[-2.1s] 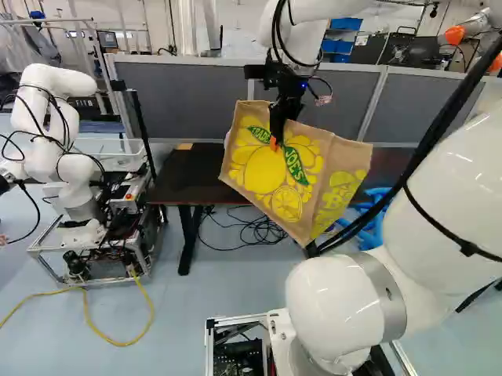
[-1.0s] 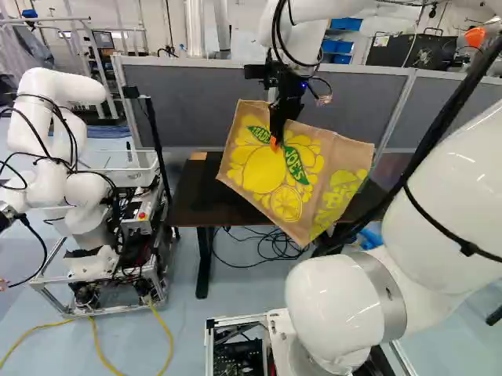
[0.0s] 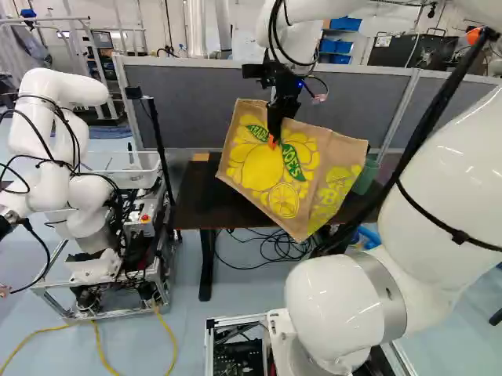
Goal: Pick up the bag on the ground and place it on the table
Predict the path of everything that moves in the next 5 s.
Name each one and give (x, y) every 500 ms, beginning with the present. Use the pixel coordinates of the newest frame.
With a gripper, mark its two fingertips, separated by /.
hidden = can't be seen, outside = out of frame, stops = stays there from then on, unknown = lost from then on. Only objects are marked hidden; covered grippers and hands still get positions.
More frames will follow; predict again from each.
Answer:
Trader Joe's lemon tote bag: (289, 167) (283, 163) (274, 158) (265, 155) (256, 153) (251, 157) (248, 160) (246, 163) (245, 166) stops
robot's right gripper: (272, 148)/(273, 148) (268, 145)/(269, 145) (260, 142)/(261, 142) (251, 140)/(252, 140) (242, 138)/(243, 137) (240, 143)/(241, 143) (239, 146)/(240, 146) (239, 149)/(240, 148) (238, 154)/(238, 154) (234, 156)/(242, 152) (226, 155)/(250, 146)

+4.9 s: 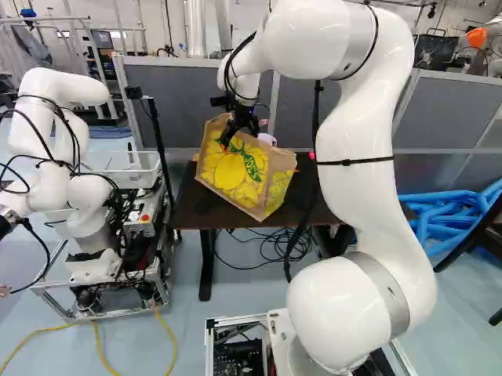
robot's right gripper: (227, 155)/(249, 147) (226, 155)/(250, 147) (226, 155)/(250, 147) (226, 155)/(250, 147) (226, 155)/(250, 147) (226, 151)/(250, 143) (227, 143)/(251, 135) (230, 138)/(256, 131) (232, 133)/(258, 126) (234, 127)/(261, 120) (234, 126)/(261, 120)

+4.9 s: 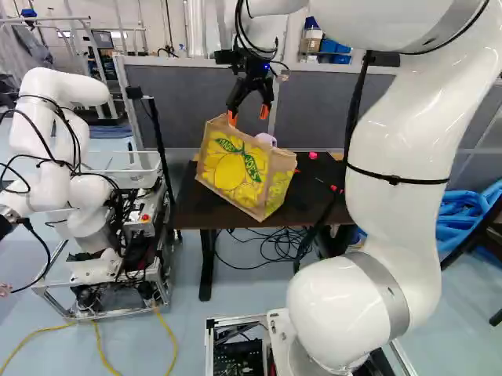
Trader Joe's lemon tote bag: (245, 167) (244, 162) (243, 157) (241, 151) (240, 146) (238, 141) stops
robot's right gripper: (234, 126)/(261, 120) (234, 126)/(261, 120) (234, 126)/(261, 120) (234, 126)/(261, 120) (234, 126)/(261, 120) (234, 126)/(261, 120) (234, 126)/(261, 120) (234, 126)/(261, 120) (234, 129)/(262, 122) (236, 133)/(263, 126) (238, 139)/(266, 131)

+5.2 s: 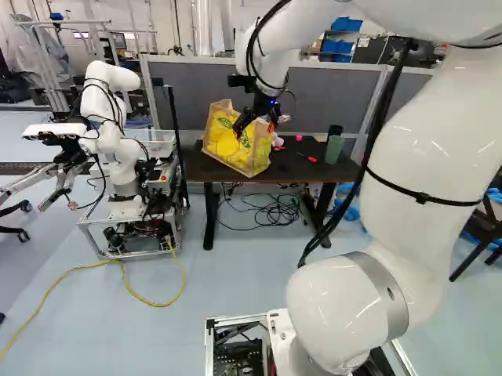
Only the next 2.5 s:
robot's right gripper: (239, 141)/(267, 134) (243, 148)/(272, 141) (248, 154)/(278, 148) (252, 159)/(283, 155) (255, 163)/(288, 160) (258, 166)/(291, 164)

